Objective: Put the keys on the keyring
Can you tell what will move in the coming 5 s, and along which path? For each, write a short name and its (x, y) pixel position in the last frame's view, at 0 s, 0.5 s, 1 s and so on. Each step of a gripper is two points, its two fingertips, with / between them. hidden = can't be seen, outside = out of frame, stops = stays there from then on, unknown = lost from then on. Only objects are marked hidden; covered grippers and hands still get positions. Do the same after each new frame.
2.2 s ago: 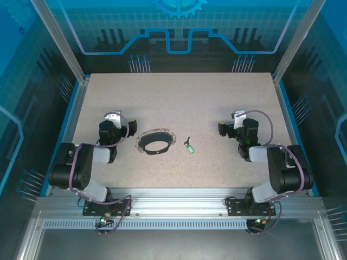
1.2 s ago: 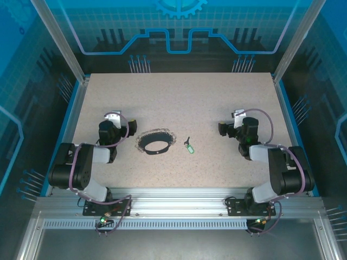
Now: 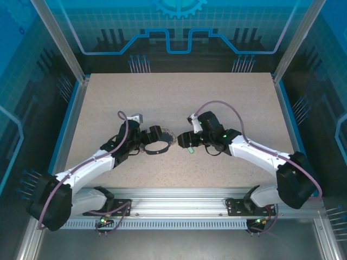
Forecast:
robot's right gripper: (179, 140)/(190, 136) (173, 148)/(181, 145) (169, 150)/(176, 148) (168, 144)/(174, 143) (167, 142)/(171, 141) (168, 144)/(174, 142) (166, 147)/(171, 143) (168, 147)/(172, 144) (169, 145)/(171, 144) (170, 143)/(170, 143) (167, 138)/(168, 137)

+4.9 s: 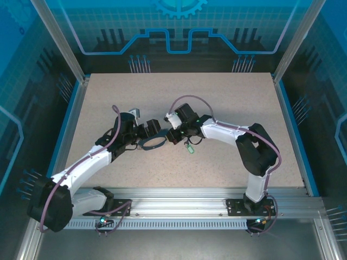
robot's right gripper: (168, 138)/(168, 138) (168, 144)/(168, 143) (168, 150)/(171, 148) (172, 151)/(177, 149) (171, 151)/(176, 151) (168, 151)/(173, 152) (168, 151)/(172, 152) (169, 150)/(172, 150) (170, 148)/(174, 148) stops

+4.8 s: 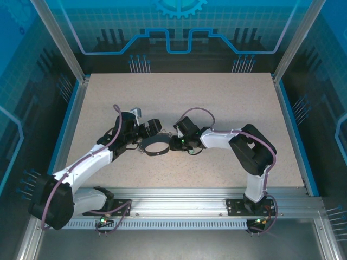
large metal keyring plate with small rings: (156, 142) (156, 142) (156, 142) (156, 142) (156, 142) (157, 135) (159, 129) (160, 122) (164, 124) (168, 126) (169, 129)
robot's left gripper: (144, 130)/(159, 124) (144, 130)/(159, 124) (145, 130)/(159, 124) (145, 129)/(159, 124) (145, 130)/(160, 124) (144, 124)/(159, 119) (140, 113)/(157, 108) (138, 106)/(154, 102) (144, 107)/(158, 104) (152, 108)/(163, 107) (161, 111)/(165, 111)
robot's right gripper: (171, 147)/(174, 147) (171, 145)/(174, 145) (170, 144)/(173, 144) (171, 145)/(173, 145) (172, 144)/(172, 144) (167, 131)/(167, 131) (162, 117)/(162, 117) (164, 110)/(164, 110) (167, 107)/(167, 107) (171, 111)/(171, 111) (171, 115)/(171, 115)

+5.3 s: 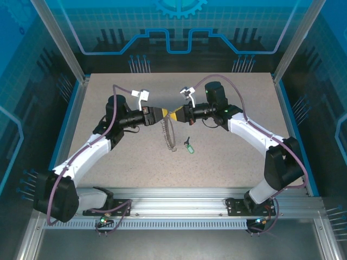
robot's left gripper: (164, 111)/(167, 112) (167, 111)/(169, 112) (168, 114)/(171, 115) (169, 117)/(172, 119) (169, 118)/(172, 120) (170, 117)/(171, 118) stops
robot's right gripper: (171, 116)/(171, 116) (171, 115)/(171, 115) (171, 117)/(171, 117) (172, 119)/(172, 119) (172, 119)/(172, 119) (173, 118)/(173, 118) (173, 117)/(173, 117) (184, 115)/(186, 112) (182, 116)/(185, 114) (176, 120)/(179, 117) (175, 115)/(177, 112)

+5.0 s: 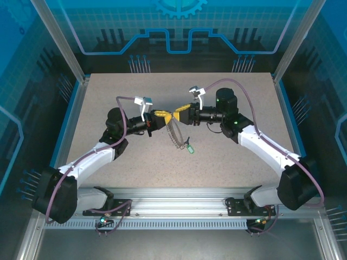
large metal keyring plate with small rings: (176, 131) (174, 131) (172, 133) (172, 130) (174, 128) (179, 124) (182, 123) (178, 124) (178, 124) (181, 124) (183, 125)
robot's left gripper: (171, 116)/(171, 116) (171, 116)/(171, 116) (171, 115)/(171, 116) (171, 115)/(171, 116) (164, 104)/(167, 108) (168, 106)/(171, 109) (174, 108)/(175, 111) (175, 108)/(176, 111) (175, 106)/(176, 108) (176, 107)/(176, 107) (180, 108)/(180, 108)
robot's right gripper: (174, 114)/(176, 112) (174, 115)/(174, 114) (174, 115)/(174, 115) (173, 115)/(173, 115) (178, 112)/(178, 111) (181, 108)/(181, 108) (181, 105)/(181, 105) (180, 105)/(180, 105) (179, 107)/(179, 106) (179, 107)/(179, 106) (188, 109)/(189, 105)

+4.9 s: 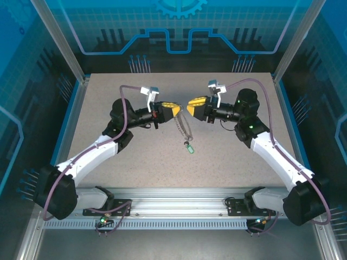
large metal keyring plate with small rings: (183, 123) (183, 131) (183, 131) (183, 129) (181, 125) (183, 124) (185, 123) (184, 122) (182, 121) (184, 125) (187, 128)
robot's right gripper: (188, 107)/(190, 104) (188, 114)/(189, 110) (185, 114)/(186, 111) (185, 113)/(185, 113) (185, 110)/(185, 110) (186, 106)/(186, 105) (186, 105)/(186, 104) (186, 104)/(186, 104) (185, 105)/(185, 104) (190, 106)/(192, 102) (197, 114)/(199, 109)

